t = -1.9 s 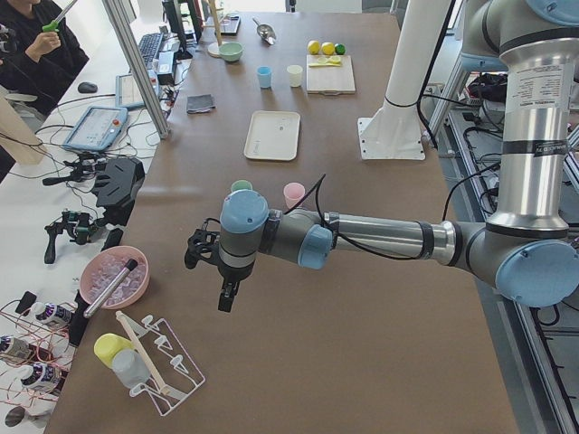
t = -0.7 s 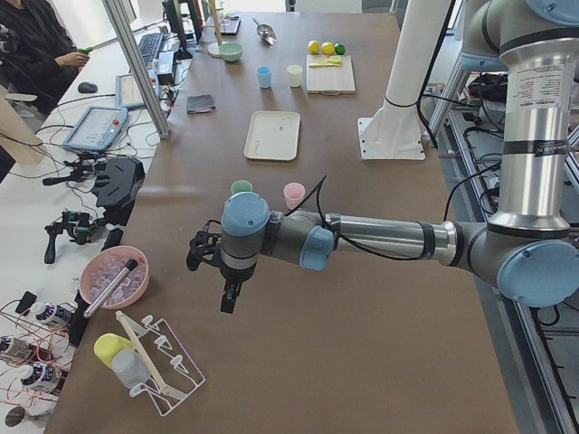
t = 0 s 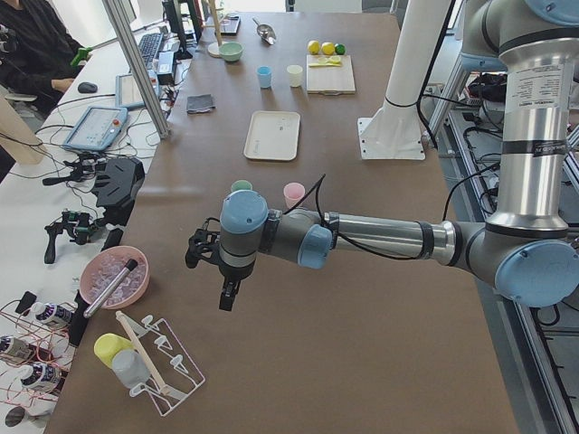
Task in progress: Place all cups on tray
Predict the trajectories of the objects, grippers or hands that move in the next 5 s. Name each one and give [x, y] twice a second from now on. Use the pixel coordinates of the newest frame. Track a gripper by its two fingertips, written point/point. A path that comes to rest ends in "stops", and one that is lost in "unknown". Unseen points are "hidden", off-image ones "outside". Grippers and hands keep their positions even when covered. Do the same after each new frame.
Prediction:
robot's left gripper: [228, 305]/[238, 273] [225, 299]/[237, 268] [219, 289]/[231, 259] [222, 278]/[231, 248] [226, 271]/[234, 241] [239, 247]/[244, 219] [254, 227]/[257, 202] [260, 219]/[264, 195] [260, 213]/[264, 189] [259, 210]/[262, 186] [263, 207]/[266, 184]
robot's right gripper: [293, 13]/[294, 5] [292, 13]/[293, 5] [286, 14]/[286, 7] [281, 35]/[282, 29] [290, 56]/[289, 49] [294, 65]/[293, 57] [295, 68]/[294, 60] [298, 74]/[297, 65] [295, 75]/[295, 72] [289, 66]/[289, 65] [284, 75]/[284, 74]

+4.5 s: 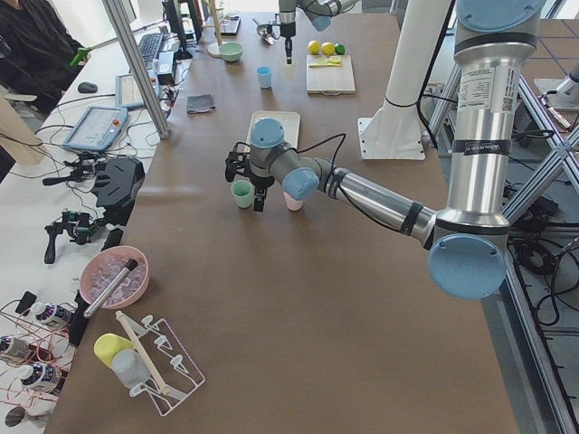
pink cup: [294, 196] [294, 196] [294, 196] [294, 196] [294, 196] [294, 196] [294, 196] [291, 186] [287, 171] [283, 152] [280, 136]
pale yellow cup: [289, 70] [287, 75] [285, 81] [282, 87] [284, 95] [286, 102] [287, 107] [287, 109] [287, 110] hidden hidden
robot's left gripper: [259, 210]/[262, 186] [263, 206]/[267, 184] [279, 199]/[282, 178] [284, 207]/[288, 186] [287, 208]/[291, 190] [288, 207]/[291, 192] [288, 206]/[291, 194] [289, 194]/[290, 193] [284, 170]/[284, 170] [274, 147]/[274, 146] [281, 141]/[281, 141]
robot's right gripper: [289, 65]/[289, 65] [284, 75]/[284, 75] [284, 83]/[284, 83] [284, 84]/[284, 84] [288, 90]/[288, 90] [288, 99]/[288, 99] [288, 103]/[288, 103] [288, 104]/[288, 100] [285, 98]/[286, 90] [278, 90]/[281, 81] [273, 78]/[275, 70]

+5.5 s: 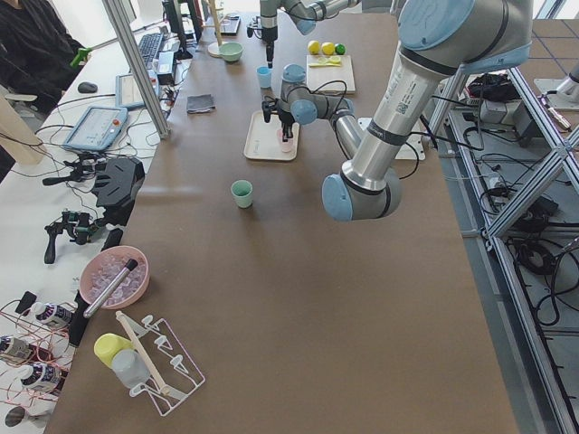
blue cup: [264, 77] [264, 77] hidden hidden hidden hidden [252, 75] [254, 83] [256, 92] [259, 98] [261, 104]
robot's left gripper: [285, 142]/[285, 140] [284, 143]/[282, 131] [281, 140]/[278, 123] [278, 139]/[276, 122] [270, 136]/[269, 119] [254, 143]/[255, 125] [240, 176]/[246, 158] [232, 197]/[239, 179] [231, 206]/[237, 187] [239, 206]/[245, 189] [243, 200]/[244, 196]
robot's right gripper: [271, 70]/[272, 61] [266, 65]/[266, 56] [265, 69]/[265, 60] [267, 76]/[267, 67] [265, 74]/[265, 73] [260, 69]/[260, 69] [255, 73]/[255, 73] [257, 85]/[257, 85] [259, 91]/[259, 91] [261, 95]/[262, 95] [264, 101]/[264, 101]

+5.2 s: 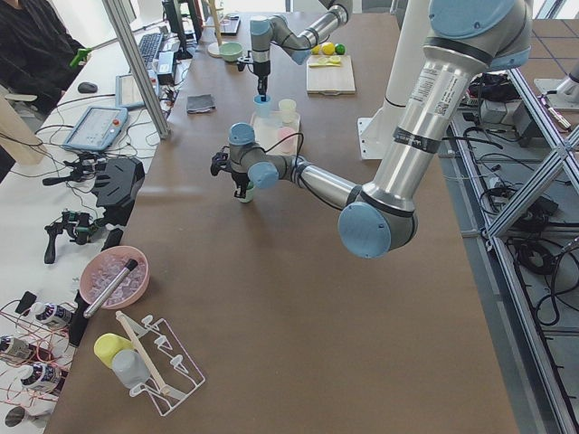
green cup: [244, 189] [239, 173] [245, 156] [252, 139] [256, 138] [259, 138] hidden hidden hidden hidden [261, 138]
robot's left gripper: [243, 197]/[243, 196] [238, 180]/[238, 180] [241, 158]/[241, 158] [252, 147]/[252, 146] [260, 144]/[260, 143] [262, 146]/[262, 144] [256, 144]/[256, 133] [249, 141]/[251, 124] [228, 163]/[230, 142] [206, 211]/[213, 187] [209, 244]/[215, 217]
robot's right gripper: [264, 104]/[264, 104] [265, 109]/[265, 108] [264, 110]/[264, 107] [253, 95]/[256, 88] [247, 82]/[250, 74] [247, 73]/[250, 66] [247, 63]/[249, 56] [253, 54]/[255, 48] [266, 38]/[267, 31] [268, 22]/[269, 16] [269, 19]/[271, 13]

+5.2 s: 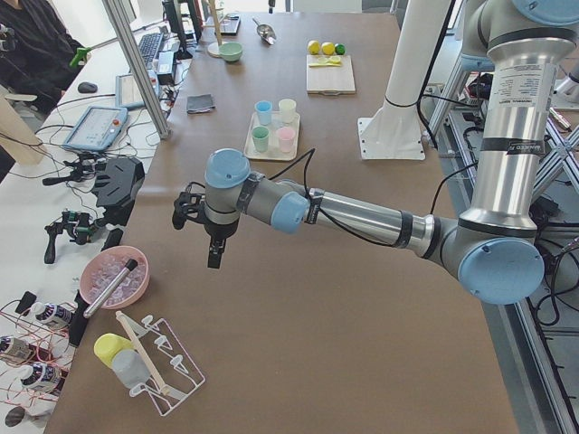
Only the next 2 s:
robot's left gripper: [214, 262]/[221, 233] [227, 282]/[233, 252] [239, 298]/[245, 267] stops
robot's right gripper: [271, 16]/[273, 10] [280, 6]/outside [286, 4]/outside stops

